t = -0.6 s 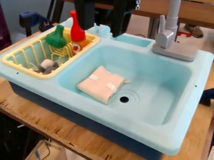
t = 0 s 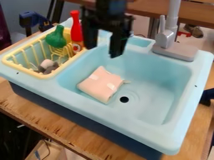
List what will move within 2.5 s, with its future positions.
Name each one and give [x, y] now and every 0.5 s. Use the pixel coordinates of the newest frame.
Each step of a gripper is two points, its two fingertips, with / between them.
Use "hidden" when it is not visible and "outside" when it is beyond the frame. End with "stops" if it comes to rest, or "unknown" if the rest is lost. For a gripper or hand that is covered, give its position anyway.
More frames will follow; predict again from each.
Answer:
folded pale pink cloth: [101, 85] [101, 85] [101, 85] [111, 91] [121, 98] [132, 105]
black robot gripper: [91, 48]/[114, 57] [90, 70]/[111, 78] [91, 82]/[111, 90] [104, 91]/[126, 98] [117, 100]/[140, 105] [130, 109]/[155, 113]

